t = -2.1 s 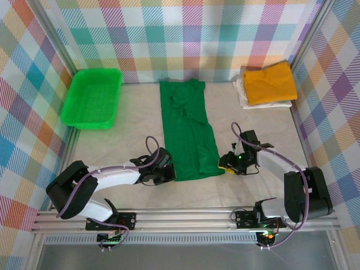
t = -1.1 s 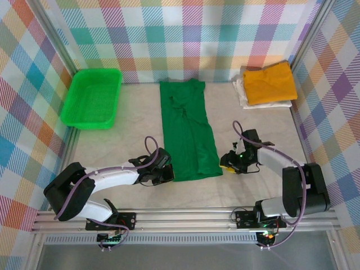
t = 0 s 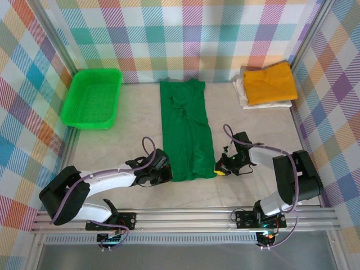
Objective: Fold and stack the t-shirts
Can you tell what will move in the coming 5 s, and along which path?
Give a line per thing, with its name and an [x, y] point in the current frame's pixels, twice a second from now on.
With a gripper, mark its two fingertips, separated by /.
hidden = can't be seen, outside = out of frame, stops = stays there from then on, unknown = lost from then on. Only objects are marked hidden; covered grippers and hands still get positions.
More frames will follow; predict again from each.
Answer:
green t-shirt: [187, 132] [187, 130] [186, 128] [186, 125] [186, 122] [186, 120] [186, 120] [186, 120] [185, 123] [185, 132] [185, 132]
robot's left gripper: [170, 177]/[170, 177] [161, 182]/[161, 182] [160, 174]/[160, 174] [162, 141]/[162, 141] [164, 127]/[164, 127] [165, 114]/[170, 113] [158, 123]/[165, 123] [166, 138]/[168, 138] [164, 148]/[166, 147] [158, 153]/[166, 151] [158, 162]/[166, 160]
robot's right gripper: [215, 171]/[215, 171] [214, 184]/[215, 184] [213, 174]/[213, 174] [212, 136]/[213, 136] [208, 128]/[209, 128] [206, 115]/[207, 115] [209, 115]/[212, 117] [200, 140]/[200, 140] [202, 147]/[202, 147] [207, 150]/[211, 152] [211, 156]/[216, 159]

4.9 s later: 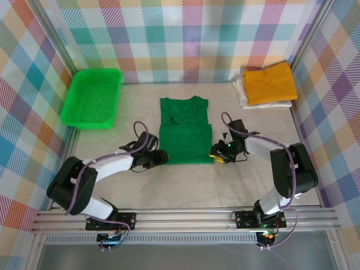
green t-shirt: [185, 132] [185, 131] [186, 130] [185, 130] [185, 130] [184, 130] [183, 131] [182, 131] [183, 123] stops
robot's left gripper: [157, 162]/[166, 159] [159, 163]/[163, 162] [162, 160]/[162, 160] [162, 160]/[162, 160] [162, 160]/[162, 160] [159, 165]/[159, 165] [157, 163]/[157, 163] [154, 128]/[154, 128] [156, 110]/[158, 109] [147, 110]/[159, 108] [156, 128]/[164, 126]
robot's right gripper: [211, 155]/[216, 158] [212, 159]/[217, 162] [212, 160]/[217, 164] [209, 158]/[214, 162] [209, 159]/[209, 160] [209, 165]/[209, 166] [211, 162]/[212, 162] [209, 121]/[209, 122] [205, 103]/[206, 104] [207, 106]/[215, 110] [204, 115]/[213, 119]

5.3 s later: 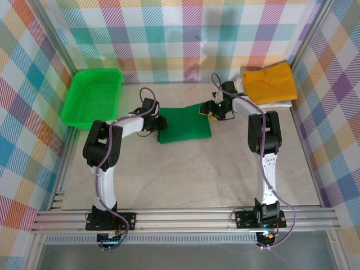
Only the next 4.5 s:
green t-shirt: [183, 123] [183, 123] [183, 121] [212, 101] [241, 81] [256, 78] [264, 79] stops
robot's left gripper: [160, 126]/[165, 125] [162, 125]/[165, 124] [150, 125]/[161, 122] [150, 121]/[163, 119] [148, 128]/[161, 126] [150, 127]/[163, 125] [143, 124]/[158, 122] [115, 131]/[136, 126] [102, 140]/[123, 137] [110, 139]/[129, 136]
robot's right gripper: [200, 113]/[209, 117] [193, 118]/[198, 120] [196, 116]/[197, 116] [230, 82]/[231, 82] [250, 69]/[251, 69] [270, 64]/[271, 64] [278, 70]/[294, 63] [279, 75]/[301, 72] [246, 130]/[266, 131] [236, 134]/[254, 133]

